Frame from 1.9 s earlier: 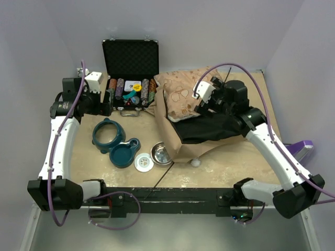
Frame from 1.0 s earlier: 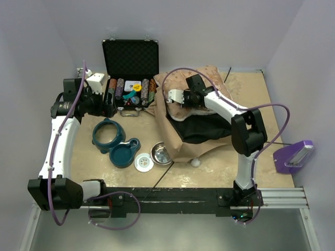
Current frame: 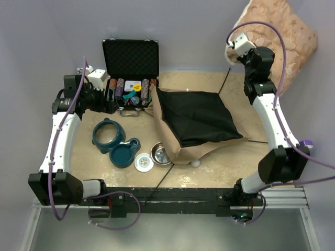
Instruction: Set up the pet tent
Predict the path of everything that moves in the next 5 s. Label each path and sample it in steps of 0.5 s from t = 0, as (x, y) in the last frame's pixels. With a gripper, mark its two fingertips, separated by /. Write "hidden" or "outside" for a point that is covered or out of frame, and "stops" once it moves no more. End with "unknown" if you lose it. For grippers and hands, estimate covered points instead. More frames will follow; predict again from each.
peach patterned cushion: (272, 45) (257, 81) (252, 87) (251, 88) (251, 88) (249, 88) stops
tan and black fabric pet tent with poles: (194, 123) (193, 124) (192, 125) (190, 126) (188, 126) (194, 101) (196, 88) (196, 85) (196, 86) (198, 90) (201, 99)
robot's left gripper: (101, 103)/(118, 107) (100, 102)/(118, 106) (102, 101)/(119, 105) (109, 105)/(124, 111) (112, 108)/(127, 113) (112, 98)/(126, 105) (122, 96)/(131, 116) (139, 101)/(141, 118) (159, 113)/(157, 124) (165, 118)/(165, 118) (180, 105)/(180, 105)
robot's right gripper: (260, 53)/(260, 52) (241, 95)/(243, 93) (233, 77)/(248, 62) (192, 152)/(190, 133) (177, 152)/(177, 152) (186, 98)/(186, 97) (195, 74)/(195, 73) (195, 73)/(196, 73) (196, 75)/(196, 75) (195, 77)/(195, 77) (187, 86)/(187, 85)

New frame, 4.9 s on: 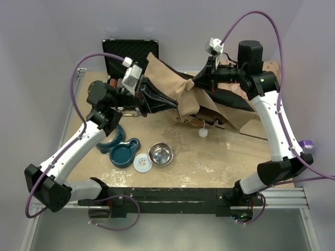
tan and black fabric pet tent with poles: (202, 98) (198, 107) (196, 111) (195, 113) stops
robot's left gripper: (178, 104)/(178, 104) (183, 112)/(183, 112) (183, 109)/(183, 109) (183, 108)/(183, 108) (182, 108)/(182, 108) (182, 109)/(182, 109) (182, 108)/(182, 108) (181, 108)/(181, 108) (180, 112)/(180, 112) stops
robot's right gripper: (189, 83)/(189, 83) (186, 86)/(186, 86) (187, 91)/(187, 91) (185, 94)/(185, 94) (184, 95)/(185, 95) stops

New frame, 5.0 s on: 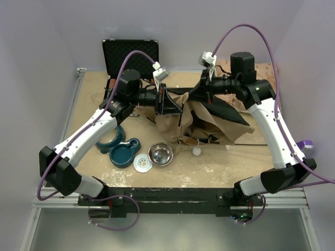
tan and black fabric pet tent with poles: (195, 115) (195, 115) (195, 115) (195, 114) (195, 113) (195, 110) (191, 105) (177, 101) (163, 103) (159, 107) (154, 113)
robot's left gripper: (182, 111)/(182, 111) (183, 110)/(183, 110) (182, 111)/(182, 111) (176, 124)/(177, 127) (178, 123)/(178, 124) (177, 119)/(177, 119) (164, 107)/(164, 107) (152, 100)/(152, 100) (137, 105)/(138, 106) (113, 114)/(125, 119) (96, 106)/(112, 111)
robot's right gripper: (186, 97)/(186, 97) (186, 100)/(186, 100) (185, 104)/(185, 104) (183, 106)/(184, 106) (184, 106)/(184, 106) (184, 110)/(185, 103) (185, 106)/(190, 89) (194, 91)/(204, 72) (207, 83)/(223, 74) (207, 83)/(222, 82) (196, 91)/(208, 92)

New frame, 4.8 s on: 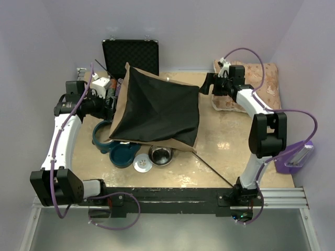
tan and black fabric pet tent with poles: (156, 110) (151, 117) (151, 119) (149, 124) (148, 124) (147, 121) (152, 111) (162, 102) (173, 97) (185, 79) (202, 89)
stainless steel bowl: (161, 154) (161, 154) (161, 154) hidden hidden hidden (163, 152) (166, 149) hidden (166, 149) (166, 149)
robot's left gripper: (104, 109)/(118, 114) (92, 97)/(107, 101) (113, 75)/(123, 83) (148, 70)/(158, 83) (156, 69)/(166, 81) (141, 50)/(151, 63) (154, 47)/(161, 63) (126, 15)/(136, 27) (129, 17)/(140, 28) (142, 57)/(148, 65) (181, 80)/(184, 84)
robot's right gripper: (199, 91)/(212, 91) (189, 94)/(200, 94) (191, 87)/(191, 87) (176, 76)/(177, 76) (173, 74)/(173, 74) (170, 64)/(170, 64) (171, 55)/(171, 54) (174, 52)/(174, 52) (179, 36)/(179, 35) (191, 12)/(192, 11) (188, 13)/(188, 13)

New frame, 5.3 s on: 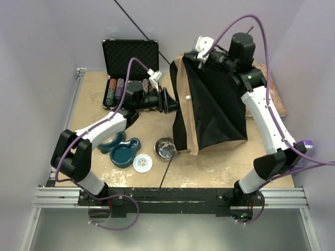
tan and black fabric pet tent with poles: (209, 106) (214, 127) (212, 131) (212, 136) (211, 143) (212, 145) (212, 145) (212, 144) (211, 144) (210, 143) (207, 141)
robot's left gripper: (179, 105)/(184, 107) (120, 88)/(131, 92) (114, 71)/(122, 78) (142, 96)/(147, 115) (171, 93)/(171, 105) (175, 102)/(173, 114) (177, 103)/(176, 113) (175, 109)/(175, 109) (172, 105)/(172, 105) (170, 103)/(170, 103) (167, 98)/(169, 105)
robot's right gripper: (185, 55)/(185, 55) (185, 82)/(185, 82) (186, 85)/(186, 85) (185, 91)/(185, 90) (177, 102)/(177, 101) (176, 104)/(176, 103) (177, 105)/(177, 105) (180, 110)/(178, 90) (175, 109)/(176, 90) (169, 108)/(169, 99) (170, 102)/(170, 102)

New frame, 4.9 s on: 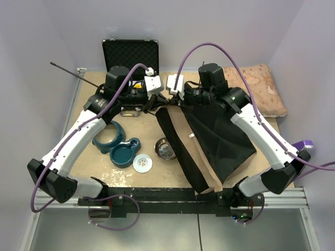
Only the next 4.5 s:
tan and black fabric pet tent with poles: (207, 141) (207, 141) (206, 139) (205, 140) (205, 140) (213, 139) (207, 130) (208, 128) (212, 138) (211, 146)
robot's left gripper: (168, 101)/(169, 103) (109, 64)/(117, 75) (66, 65)/(76, 70) (60, 55)/(66, 57) (78, 46)/(78, 46) (111, 57)/(111, 58) (144, 90)/(144, 90) (153, 105)/(153, 105) (155, 115)/(155, 115) (158, 119)/(158, 119)
robot's right gripper: (170, 102)/(170, 101) (173, 99)/(173, 98) (175, 94)/(175, 94) (174, 96)/(174, 96) (173, 97)/(173, 97) (169, 96)/(169, 96) (163, 94)/(163, 94) (161, 96)/(161, 96) (162, 104)/(162, 103) (163, 107)/(163, 107)

